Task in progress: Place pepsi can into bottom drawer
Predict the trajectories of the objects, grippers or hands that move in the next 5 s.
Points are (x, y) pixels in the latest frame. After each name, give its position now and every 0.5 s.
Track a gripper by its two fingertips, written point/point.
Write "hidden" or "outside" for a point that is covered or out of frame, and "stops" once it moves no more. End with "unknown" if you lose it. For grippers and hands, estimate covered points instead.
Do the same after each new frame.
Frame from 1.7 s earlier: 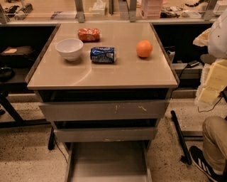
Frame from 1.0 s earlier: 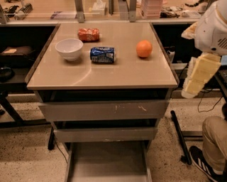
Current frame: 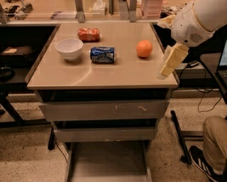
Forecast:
robot gripper: (160, 77)/(158, 23) (157, 77)/(155, 23) (144, 73)/(143, 25) (129, 70)/(130, 29) (121, 71)/(124, 33) (115, 72)/(120, 34) (112, 71)/(117, 34) (108, 69)/(113, 33) (105, 67)/(111, 34) (107, 68)/(113, 38) (107, 66)/(112, 43)

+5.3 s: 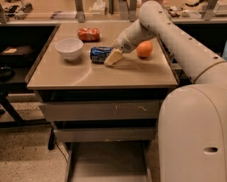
blue pepsi can: (103, 55) (103, 55) (104, 56) (105, 56) (111, 55) (120, 59) (131, 70) (140, 94) (138, 102) (138, 117) (137, 125)
robot gripper: (106, 64)/(111, 46) (106, 63)/(110, 47) (107, 63)/(111, 48) (108, 64)/(113, 48) (114, 64)/(119, 47) (124, 69)/(129, 50) (135, 82)/(140, 60) (143, 106)/(147, 83) (141, 114)/(145, 92) (140, 127)/(144, 109) (139, 135)/(143, 119)

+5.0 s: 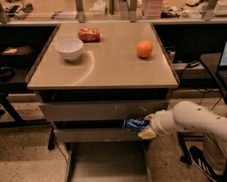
blue pepsi can: (137, 125) (136, 131) (133, 137) (128, 144) (126, 150) (125, 154) (124, 156) (122, 158) (120, 160) (119, 164) (118, 167)
robot gripper: (139, 135)/(143, 119) (137, 140)/(142, 125) (134, 146)/(140, 131) (129, 153)/(135, 138) (127, 158)/(132, 143) (127, 161)/(131, 147) (125, 164)/(130, 149) (123, 165)/(128, 152) (120, 168)/(126, 155) (119, 172)/(125, 159) (118, 175)/(124, 162)

